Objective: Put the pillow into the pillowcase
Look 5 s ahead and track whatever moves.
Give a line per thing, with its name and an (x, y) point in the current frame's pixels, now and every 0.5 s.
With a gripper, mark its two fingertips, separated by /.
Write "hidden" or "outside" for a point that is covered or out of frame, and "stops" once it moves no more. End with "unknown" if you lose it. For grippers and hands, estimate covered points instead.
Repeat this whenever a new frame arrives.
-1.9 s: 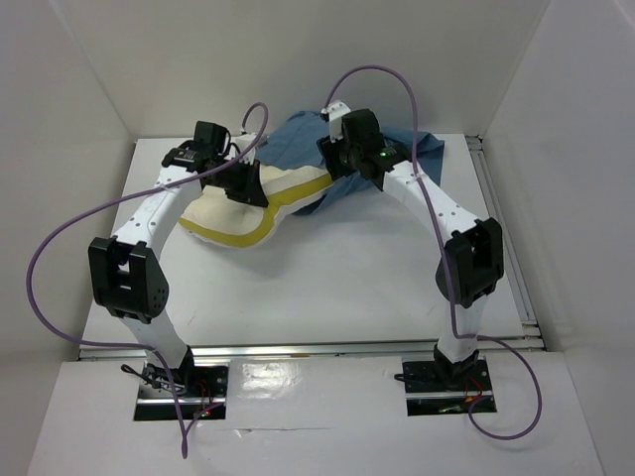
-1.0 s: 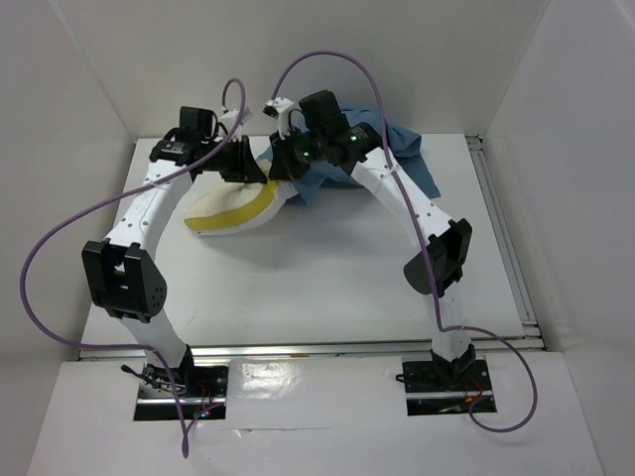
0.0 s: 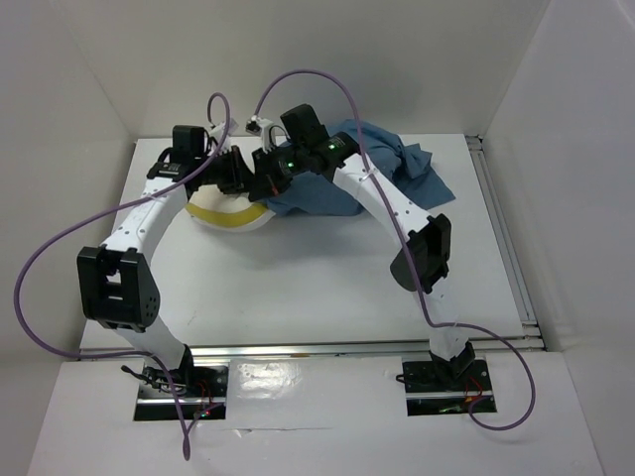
white pillow with yellow band: (283, 181) (288, 198) (293, 214) (295, 221) (295, 221) (295, 221) (295, 218) (299, 212) (305, 215) (306, 218) (306, 212)
blue pillowcase: (357, 172) (352, 183) (347, 194) (345, 199) (345, 199) (345, 199) (351, 199) (360, 200) (366, 202) (366, 203) (355, 199)
robot's left gripper: (264, 186)/(264, 186) (261, 219)/(261, 219) (243, 225)/(262, 241) (209, 196)/(235, 205) (202, 195)/(227, 199) (222, 205)/(222, 205) (222, 191)/(222, 191) (240, 165)/(240, 165) (256, 164)/(256, 164) (259, 170)/(259, 170) (264, 165)/(264, 165)
robot's right gripper: (248, 200)/(248, 200) (282, 169)/(297, 156) (284, 160)/(303, 147) (283, 174)/(301, 162) (284, 176)/(301, 164) (281, 175)/(298, 164) (278, 170)/(296, 161) (279, 161)/(297, 153) (290, 154)/(306, 146) (289, 153)/(289, 153) (253, 152)/(253, 152)

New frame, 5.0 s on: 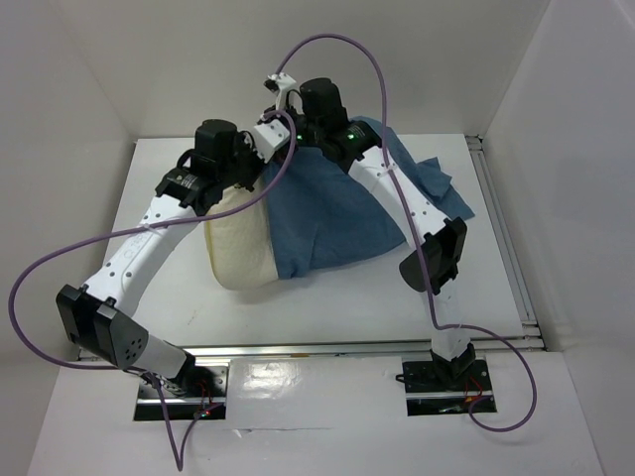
white pillow with yellow band: (307, 211) (313, 216) (320, 216) (329, 214) (329, 214) (329, 214) (329, 214) (330, 214) (335, 209) (344, 188) (335, 171)
blue pillowcase: (354, 198) (359, 198) (364, 194) (372, 200) (372, 200) (372, 200) (374, 200) (376, 200) (381, 196) (388, 181) (388, 170)
robot's left gripper: (264, 164)/(264, 164) (275, 174)/(275, 174) (282, 181)/(282, 181) (228, 179)/(257, 187) (246, 210)/(257, 245) (248, 267)/(242, 300) (268, 267)/(258, 299) (277, 256)/(269, 285) (280, 267)/(277, 275) (275, 189)/(275, 189) (262, 176)/(262, 176)
robot's right gripper: (252, 151)/(252, 151) (258, 140)/(258, 140) (254, 140)/(274, 132) (343, 97)/(371, 89) (353, 167)/(377, 157) (357, 177)/(379, 168) (353, 182)/(375, 173) (351, 183)/(372, 175) (349, 183)/(371, 176) (342, 186)/(362, 180) (323, 178)/(339, 171)

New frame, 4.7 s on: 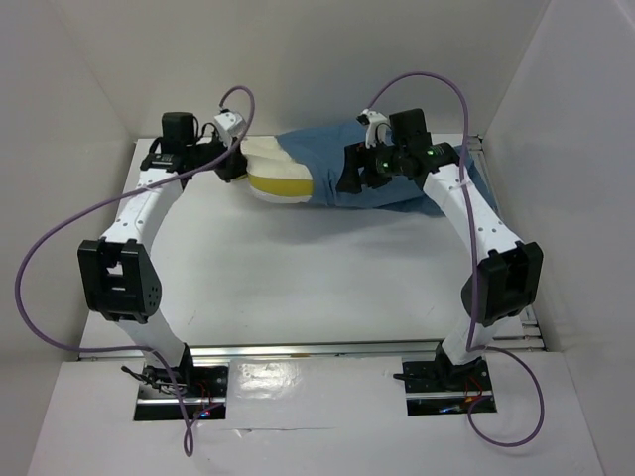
white pillow with yellow band: (341, 170) (329, 172) (323, 173) (324, 172) (326, 171) (326, 171) (326, 170) (324, 168) (329, 177) (335, 183) (339, 185)
blue pillowcase: (386, 170) (389, 171) (391, 172) (391, 170) (393, 166) (394, 166) (394, 165) (395, 164) (405, 179) (412, 187) (414, 188)
robot's left gripper: (256, 167)/(256, 167) (263, 172)/(263, 172) (263, 172)/(263, 172) (264, 172)/(264, 172) (273, 170)/(273, 170) (273, 172)/(273, 172) (273, 172)/(273, 172) (269, 170)/(269, 170) (269, 170)/(269, 170) (276, 174)/(276, 174) (278, 175)/(278, 175)
robot's right gripper: (337, 189)/(356, 182) (312, 179)/(327, 172) (324, 185)/(338, 180) (316, 183)/(316, 183) (278, 180)/(285, 174) (319, 193)/(335, 183) (335, 183)/(350, 176) (324, 173)/(324, 173) (328, 180)/(328, 180) (345, 186)/(345, 186) (344, 190)/(345, 189)

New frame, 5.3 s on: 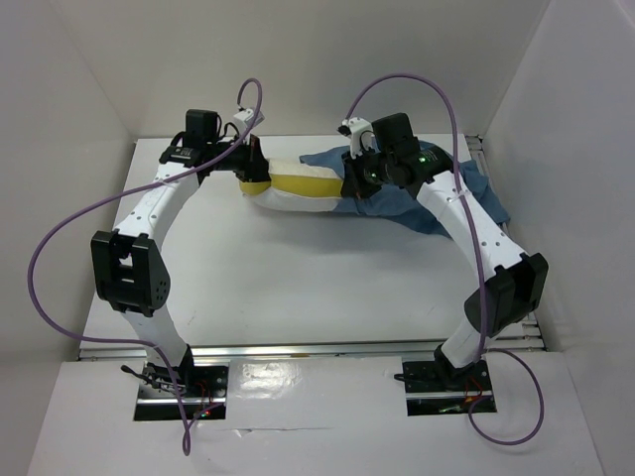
white pillow with yellow band: (341, 186) (340, 182) (332, 180) (327, 212) (332, 231) (347, 196) (336, 195) (334, 189) (340, 193) stops
blue pillowcase: (416, 188) (415, 184) (407, 190) (374, 242) (360, 262) (402, 186) (384, 178) (378, 172) (386, 172) (384, 176) (383, 178)
robot's left gripper: (278, 175)/(278, 175) (278, 174)/(278, 174) (271, 163)/(271, 163) (275, 153)/(275, 153) (285, 156)/(285, 156) (279, 171)/(279, 171) (271, 179)/(271, 179) (267, 172)/(267, 172) (245, 181)/(265, 176) (217, 151)/(246, 161) (286, 227)/(289, 262)
robot's right gripper: (343, 193)/(343, 193) (310, 175)/(310, 175) (282, 161)/(282, 161) (261, 179)/(261, 179) (262, 177)/(262, 177) (337, 108)/(337, 108) (286, 137)/(286, 137) (272, 136)/(272, 136) (262, 150)/(284, 138) (343, 120)/(377, 104) (365, 196)/(390, 187)

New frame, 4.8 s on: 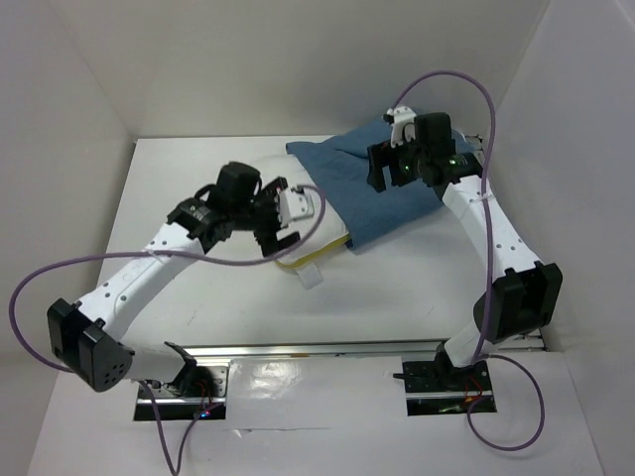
white pillow with yellow band: (340, 193) (340, 193) (340, 192) (340, 189) (340, 189) (340, 189) (340, 189) (341, 188) (342, 185) stops
blue pillowcase: (383, 178) (383, 178) (383, 176) (384, 171) (384, 171) (384, 171) (384, 171) (384, 170) (385, 169) (393, 165) (389, 167)
robot's left gripper: (284, 208)/(293, 243) (299, 237)/(298, 271) (312, 247)/(312, 251) (310, 222)/(310, 222) (307, 206)/(314, 229) (268, 238)/(274, 270) (262, 216)/(275, 246) (278, 222)/(287, 253) (281, 229)/(290, 257) (291, 223)/(291, 223) (283, 223)/(283, 223)
robot's right gripper: (368, 180)/(395, 169) (361, 200)/(385, 193) (357, 203)/(381, 198) (350, 224)/(374, 216) (341, 218)/(364, 211) (341, 218)/(364, 210) (343, 218)/(366, 210) (343, 220)/(367, 211) (342, 220)/(365, 211) (340, 217)/(363, 209) (337, 212)/(360, 204)

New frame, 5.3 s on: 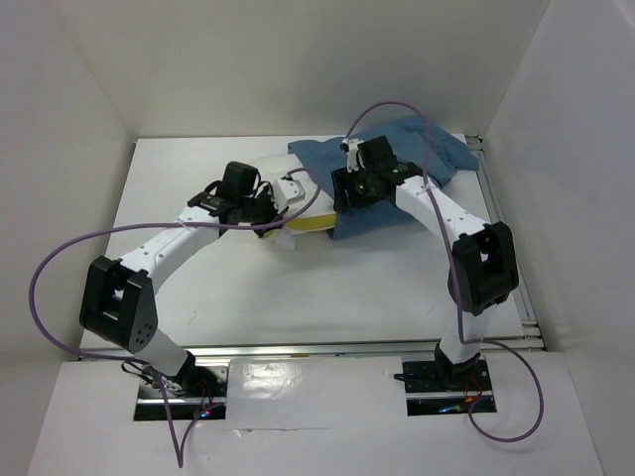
white pillow with yellow band: (336, 187) (334, 185) (341, 177) (352, 201) (357, 210) (360, 217) (361, 234) (352, 245) (346, 248) (345, 248) (350, 261)
blue pillowcase: (381, 172) (376, 169) (381, 176) (392, 209) (389, 221) (393, 232) (396, 249) (379, 252) (377, 259) (377, 260) (386, 271)
robot's left gripper: (282, 224)/(282, 224) (281, 226)/(281, 226) (276, 188)/(276, 188) (290, 180)/(290, 180) (292, 183)/(292, 183) (300, 182)/(300, 182) (289, 205)/(289, 205) (258, 224)/(270, 232) (243, 183)/(266, 203) (276, 182)/(290, 186) (290, 215)/(291, 214)
robot's right gripper: (335, 208)/(354, 202) (326, 198)/(326, 198) (292, 197)/(292, 197) (274, 178)/(274, 178) (265, 181)/(265, 181) (262, 172)/(262, 172) (258, 175)/(278, 156) (339, 148)/(364, 141) (355, 190)/(355, 190) (352, 202)/(355, 202) (347, 195)/(356, 195)

